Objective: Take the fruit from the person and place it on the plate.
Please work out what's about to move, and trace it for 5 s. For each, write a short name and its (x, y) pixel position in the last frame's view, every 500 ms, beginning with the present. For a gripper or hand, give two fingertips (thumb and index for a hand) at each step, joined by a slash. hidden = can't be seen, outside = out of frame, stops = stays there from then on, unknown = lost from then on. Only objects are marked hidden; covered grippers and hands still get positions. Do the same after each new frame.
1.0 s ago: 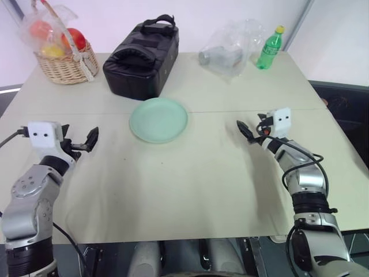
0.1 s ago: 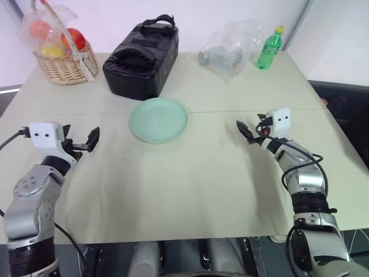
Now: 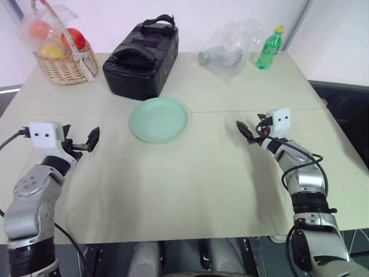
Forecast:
green apple: hidden hidden (179, 61) (174, 64) (169, 66) (166, 66) (166, 66) (165, 64) (160, 67) (150, 78) (157, 114)
left gripper: (70, 125)/(99, 127) (69, 123)/(98, 125) (68, 120)/(97, 123) (66, 112)/(92, 122) (69, 114)/(92, 127) (70, 114)/(93, 126) (72, 115)/(95, 127) (72, 118)/(96, 129) (72, 121)/(96, 132) (72, 122)/(96, 133) (75, 125)/(99, 136)
right gripper: (236, 121)/(258, 114) (236, 121)/(257, 114) (235, 121)/(257, 114) (224, 113)/(244, 104) (205, 98)/(223, 87) (184, 81)/(203, 72) (173, 78)/(193, 71) (161, 72)/(183, 65) (156, 76)/(176, 67) (152, 88)/(166, 77) (159, 122)/(169, 109)
person's hand: outside outside (175, 46)/(164, 53) (169, 48)/(160, 56) (163, 48)/(159, 57) (159, 47)/(157, 57) (159, 46)/(156, 57) (161, 44)/(156, 55) (159, 38)/(154, 54) (161, 31)/(154, 58) (277, 92)/(271, 91)

